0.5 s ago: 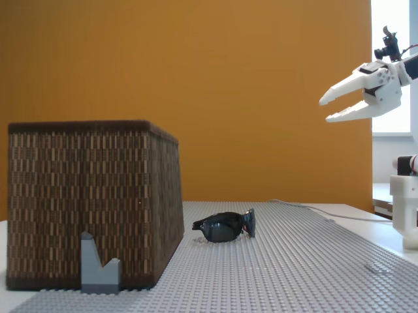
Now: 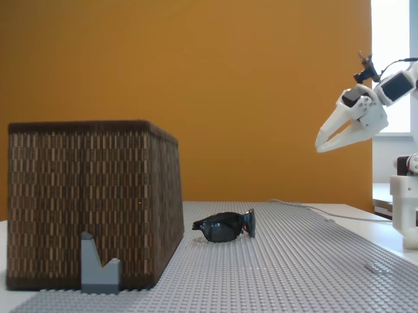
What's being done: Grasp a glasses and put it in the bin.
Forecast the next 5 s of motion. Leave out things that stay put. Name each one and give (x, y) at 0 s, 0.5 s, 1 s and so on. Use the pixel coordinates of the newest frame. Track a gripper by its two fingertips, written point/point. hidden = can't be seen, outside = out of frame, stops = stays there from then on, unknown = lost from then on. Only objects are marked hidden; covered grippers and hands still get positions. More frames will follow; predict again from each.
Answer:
black sunglasses: (226, 226) (226, 226) (226, 226) (225, 226) (224, 226) (225, 201) (228, 139) (207, 101) (172, 107) (180, 120) (189, 129)
gripper: (317, 150)/(317, 150) (294, 154)/(294, 154) (283, 185)/(269, 174) (269, 210)/(253, 201) (253, 219)/(240, 211) (254, 226)/(253, 226) (237, 153)/(237, 153) (228, 94)/(228, 94) (190, 126)/(190, 126) (189, 150)/(177, 137) (179, 114)/(167, 92)

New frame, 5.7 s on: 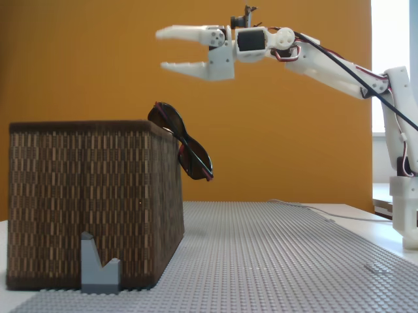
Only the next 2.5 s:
black sunglasses: (182, 142) (182, 142) (182, 142) (151, 130) (149, 133) (180, 166)
brown woven bin: (93, 203) (93, 203) (93, 203) (72, 196) (68, 198) (71, 202)
gripper: (159, 64)/(156, 40) (204, 100)/(190, 76) (215, 113)/(215, 113) (143, 144)/(143, 144) (138, 102)/(138, 102) (140, 67)/(140, 67)

